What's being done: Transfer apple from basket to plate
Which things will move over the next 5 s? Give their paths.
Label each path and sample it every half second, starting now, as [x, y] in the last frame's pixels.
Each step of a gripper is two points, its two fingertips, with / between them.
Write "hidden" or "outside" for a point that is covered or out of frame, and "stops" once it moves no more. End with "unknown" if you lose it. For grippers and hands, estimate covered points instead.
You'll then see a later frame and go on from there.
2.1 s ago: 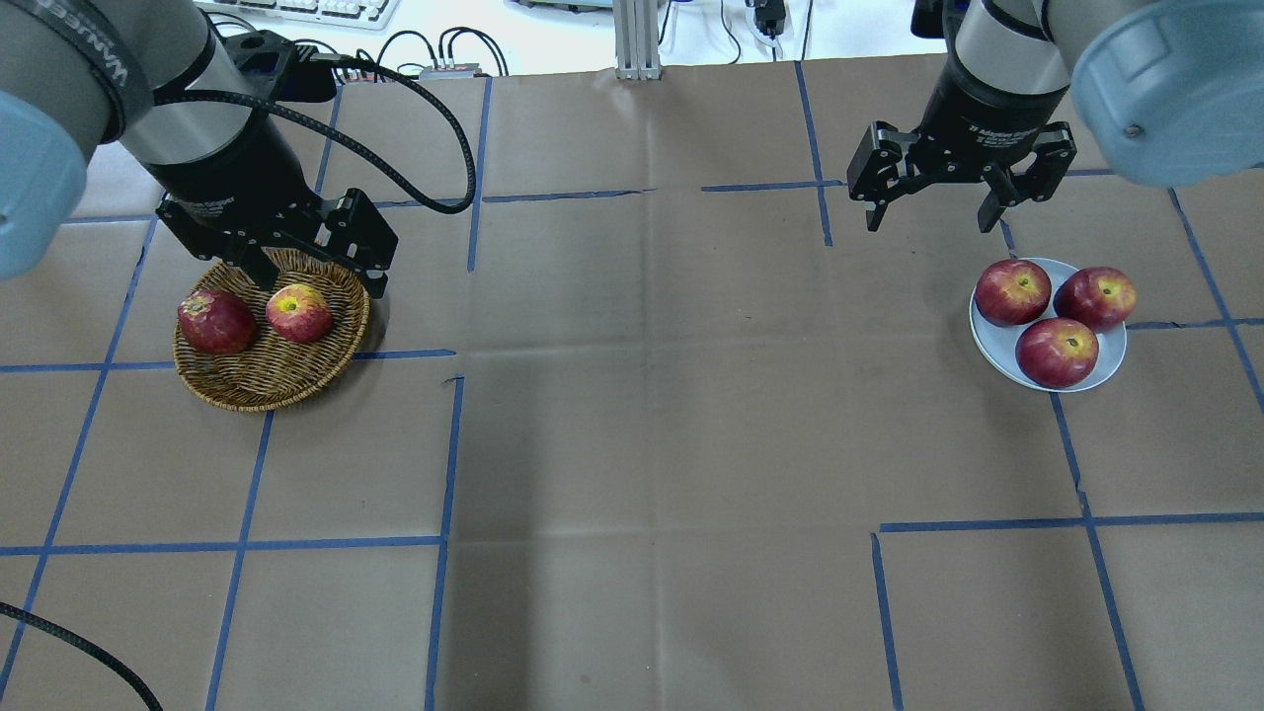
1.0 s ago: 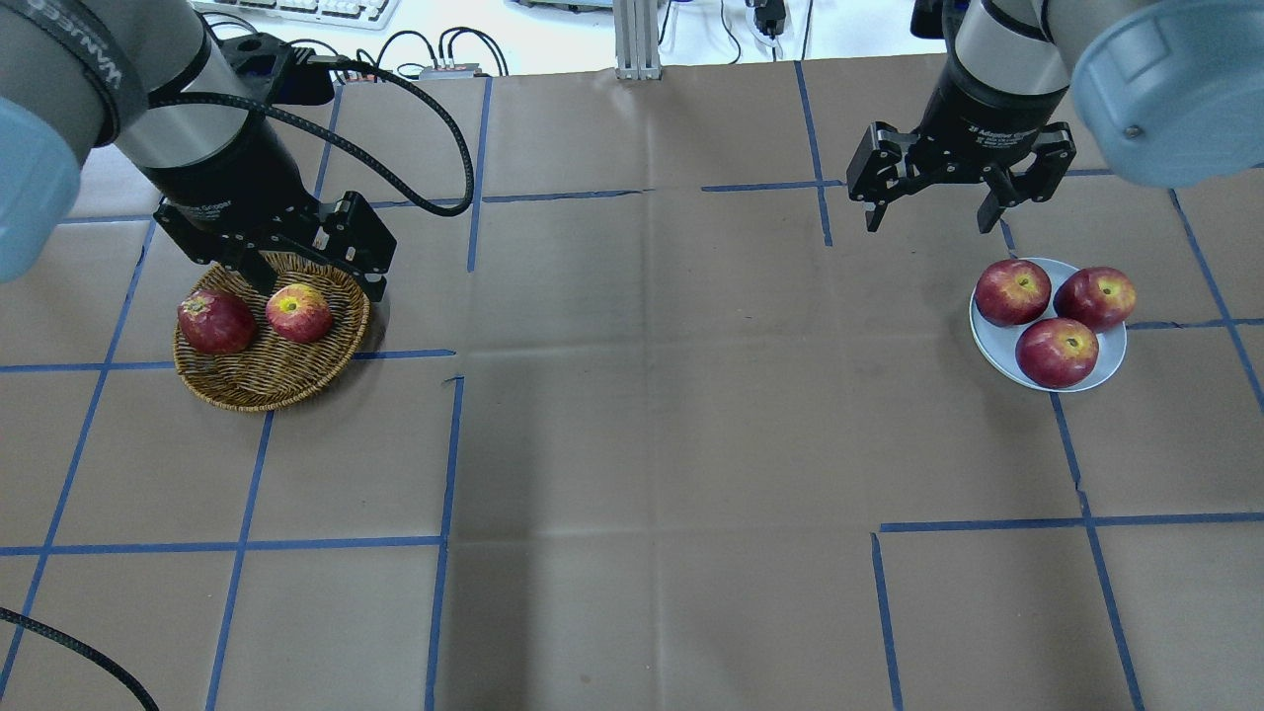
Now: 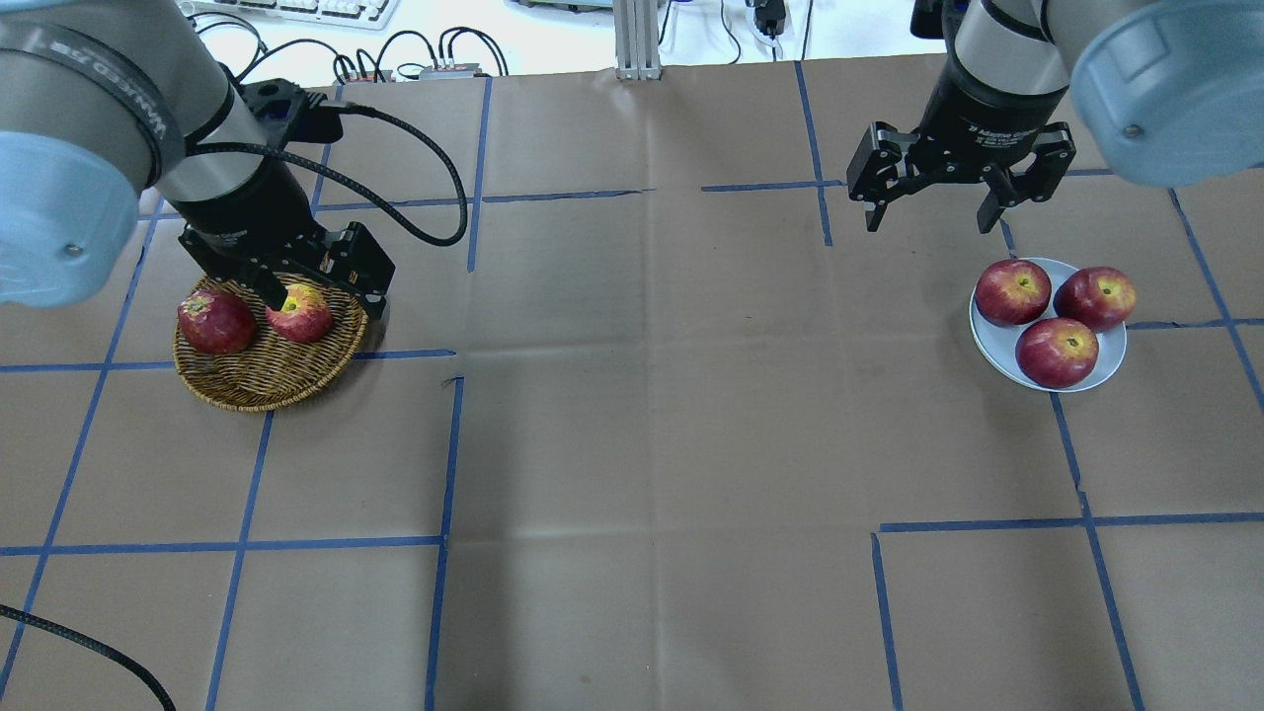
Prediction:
red-yellow apple: [298, 312] [298, 312] [298, 312] [298, 312] [297, 311] [295, 310] [307, 303] [333, 288] [426, 287] [552, 300] [642, 314]
robot's left gripper: [287, 304]/[376, 312] [275, 301]/[340, 326] [278, 284]/[334, 313] [276, 277]/[330, 307] [285, 292]/[336, 320] [277, 307]/[326, 333] [281, 317]/[318, 335] [308, 299]/[338, 313] [416, 293]/[452, 302] [557, 312]/[595, 316] [622, 324]/[659, 328]

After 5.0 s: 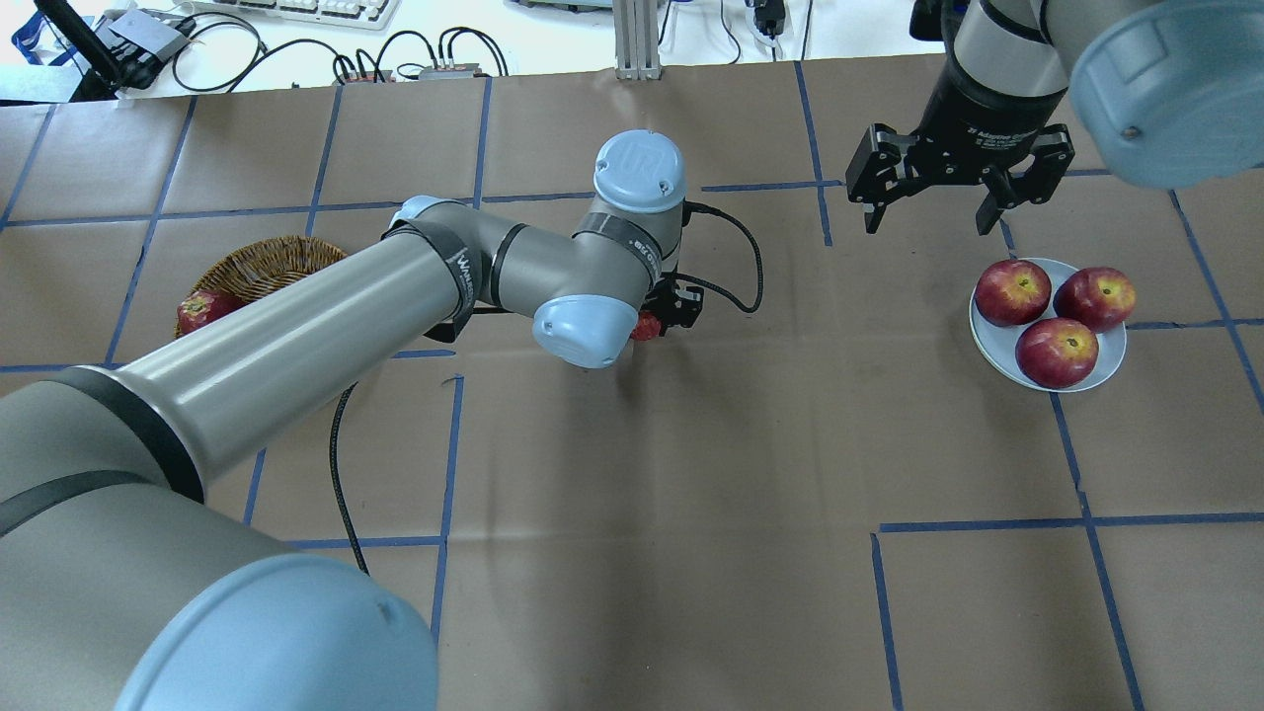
robot's left gripper: [622, 323]/[658, 327] [627, 329]/[665, 334] [618, 327]/[677, 334] [610, 295]/[681, 303] [515, 260]/[602, 264] [391, 250]/[488, 256] [380, 242]/[474, 246] [356, 258]/[452, 263] [321, 269]/[421, 277] [313, 272]/[412, 279] [311, 273]/[410, 279]
robot's right gripper: [875, 223]/[977, 225] [874, 223]/[976, 225] [875, 223]/[977, 225] [874, 224]/[976, 225] [872, 224]/[974, 226] [847, 219]/[946, 220] [691, 217]/[777, 219] [618, 254]/[692, 256] [624, 293]/[693, 290] [628, 320]/[695, 315] [629, 326]/[695, 320]

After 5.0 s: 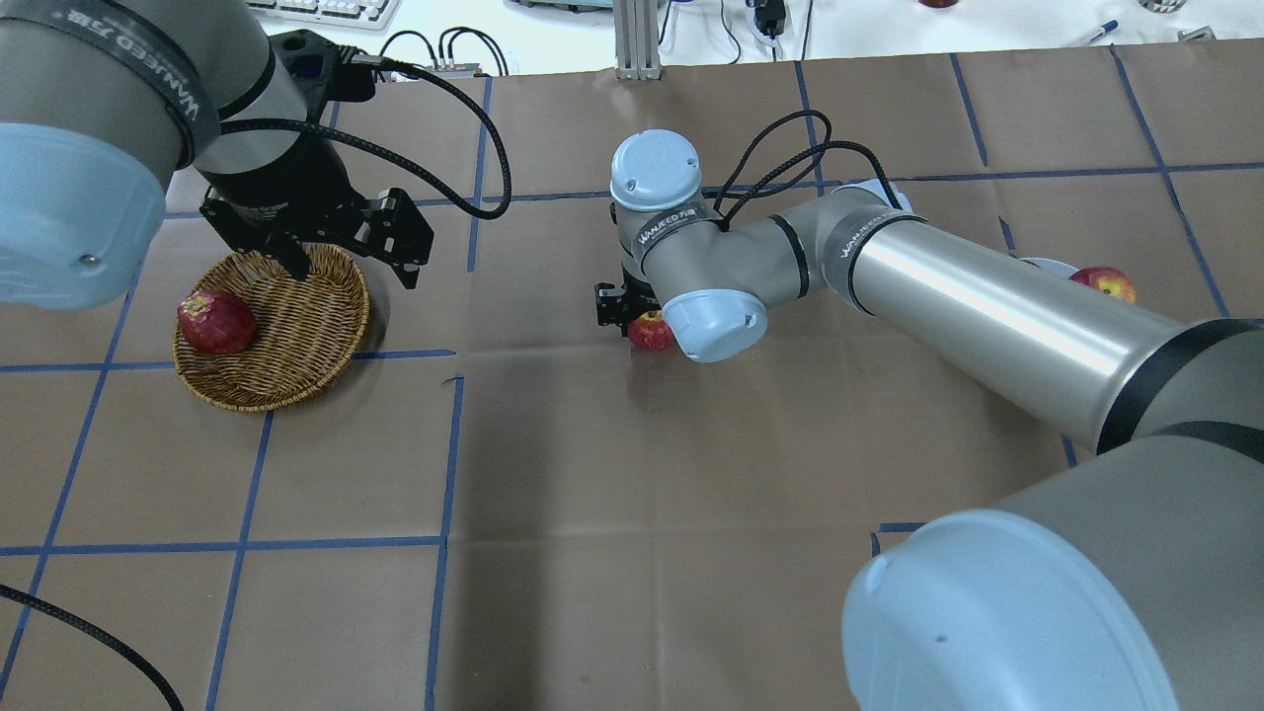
red-yellow apple: [654, 320] [655, 318] [690, 294] [790, 235] [901, 211] [1027, 238] [1086, 265] [1082, 277] [1082, 285] stops
robot's right gripper: [629, 326]/[695, 320] [637, 318]/[683, 312] [640, 301]/[681, 296] [695, 237]/[740, 234] [914, 196]/[964, 187] [1063, 235]/[1108, 222] [1058, 267]/[1100, 253] [1054, 278]/[1096, 264] [1055, 289]/[1097, 274] [1060, 292]/[1105, 275] [1074, 266]/[1146, 238]

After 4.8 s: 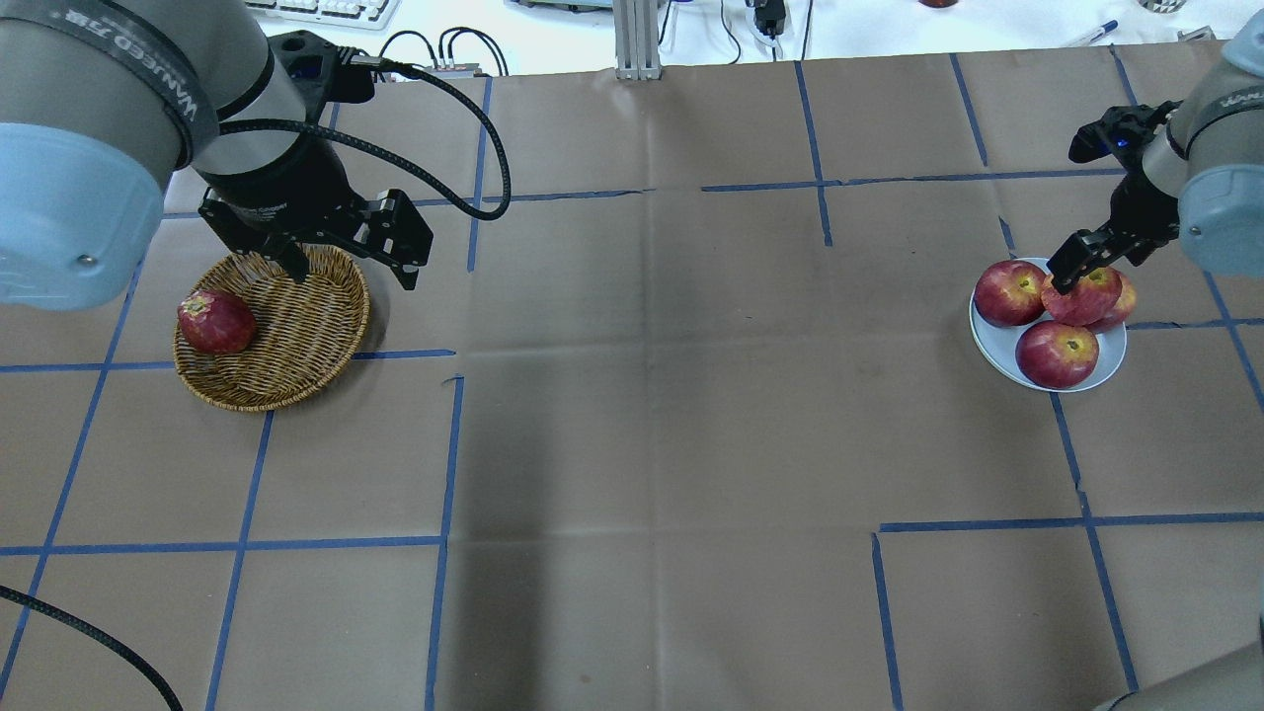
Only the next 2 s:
robot's right gripper: [1064, 283]/[1133, 256] [1084, 220]/[1163, 190] [960, 194]/[1056, 174] [890, 225]/[991, 211] [890, 227]/[990, 213]

